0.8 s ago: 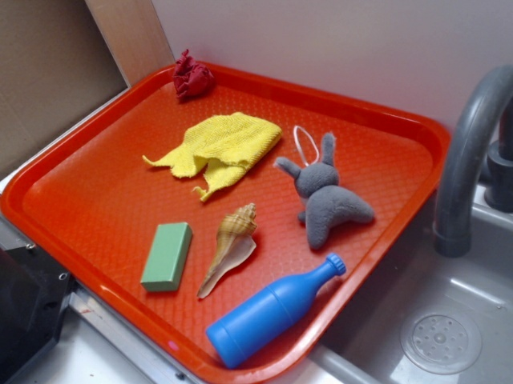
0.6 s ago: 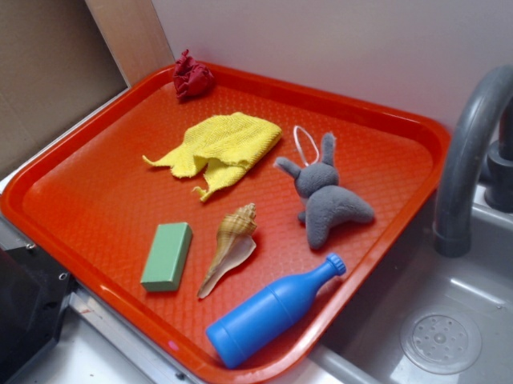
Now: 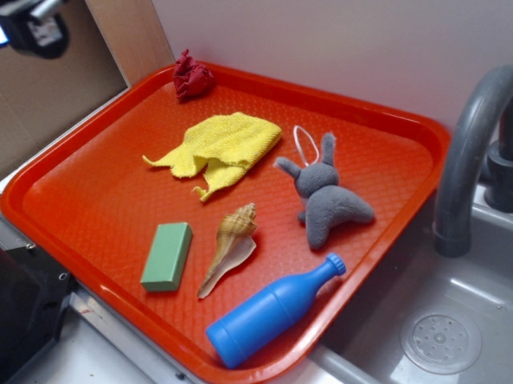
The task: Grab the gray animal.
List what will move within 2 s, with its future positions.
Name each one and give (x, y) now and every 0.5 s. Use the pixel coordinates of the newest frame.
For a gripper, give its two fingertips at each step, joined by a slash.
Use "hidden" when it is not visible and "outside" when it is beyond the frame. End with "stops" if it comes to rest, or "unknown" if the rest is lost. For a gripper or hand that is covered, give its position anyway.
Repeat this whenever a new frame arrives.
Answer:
gray plush bunny: (327, 198) (327, 198) (327, 198) (329, 194) (326, 185)
robot's right gripper: (12, 40)/(53, 49) (145, 99)/(216, 99) (228, 150)/(306, 142) (290, 189)/(364, 183) (331, 202)/(385, 200)

